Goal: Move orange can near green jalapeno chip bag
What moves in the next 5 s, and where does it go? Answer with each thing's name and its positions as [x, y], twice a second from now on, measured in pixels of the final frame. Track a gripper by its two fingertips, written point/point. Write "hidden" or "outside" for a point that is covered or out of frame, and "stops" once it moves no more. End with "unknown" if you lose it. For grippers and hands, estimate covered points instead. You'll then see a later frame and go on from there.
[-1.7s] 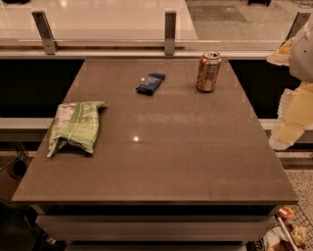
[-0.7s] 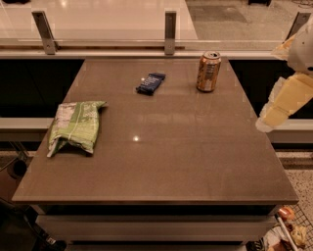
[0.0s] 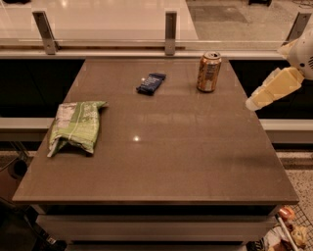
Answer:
robot gripper with yellow fingers: [249, 105]/[279, 51] [242, 94]/[274, 47] [235, 83]/[269, 44] [225, 80]/[257, 46] [215, 79]/[246, 48] [208, 76]/[238, 49] [202, 74]/[232, 48] [197, 74]/[225, 50] [194, 73]/[216, 54] [193, 70]/[204, 58] [193, 69]/[200, 59]

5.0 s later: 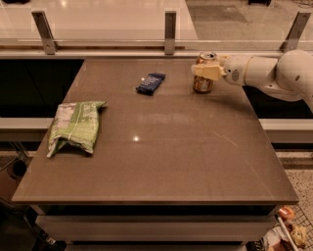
orange can: [205, 73] [203, 73] [202, 71] [199, 68] [195, 65] [184, 65] [171, 71] [155, 78] [138, 87] [126, 98] [121, 106]
robot gripper with yellow fingers: [193, 69]/[200, 59] [192, 69]/[198, 59] [190, 67]/[197, 57] [188, 64]/[194, 54] [182, 61]/[189, 50] [170, 63]/[178, 50] [155, 69]/[164, 54] [138, 77]/[147, 61] [121, 87]/[130, 71] [110, 98]/[118, 82] [104, 106]/[113, 89]

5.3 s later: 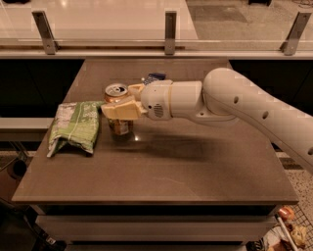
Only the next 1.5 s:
orange can: [119, 109] [115, 111] [113, 111] [112, 111]
robot gripper with yellow fingers: [103, 109]/[111, 93] [99, 111]/[107, 95] [98, 112]/[105, 95] [97, 111]/[105, 95]

